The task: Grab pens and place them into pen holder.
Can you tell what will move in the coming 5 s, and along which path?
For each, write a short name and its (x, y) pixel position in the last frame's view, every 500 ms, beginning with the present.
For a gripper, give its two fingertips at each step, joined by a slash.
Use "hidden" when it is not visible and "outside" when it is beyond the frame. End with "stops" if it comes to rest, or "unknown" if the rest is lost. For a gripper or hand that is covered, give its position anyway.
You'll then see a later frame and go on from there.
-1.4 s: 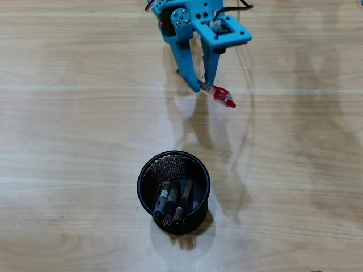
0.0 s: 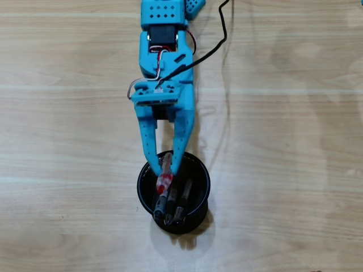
red pen: (166, 169) (163, 172) (163, 178) (160, 174) stops
blue gripper: (158, 175)/(174, 174) (155, 176)/(171, 177) (156, 181)/(172, 181) (153, 183)/(171, 182) (155, 140)/(165, 142) (152, 89)/(156, 92) (155, 61)/(157, 63) (171, 67)/(172, 65) (168, 66)/(169, 64) stops

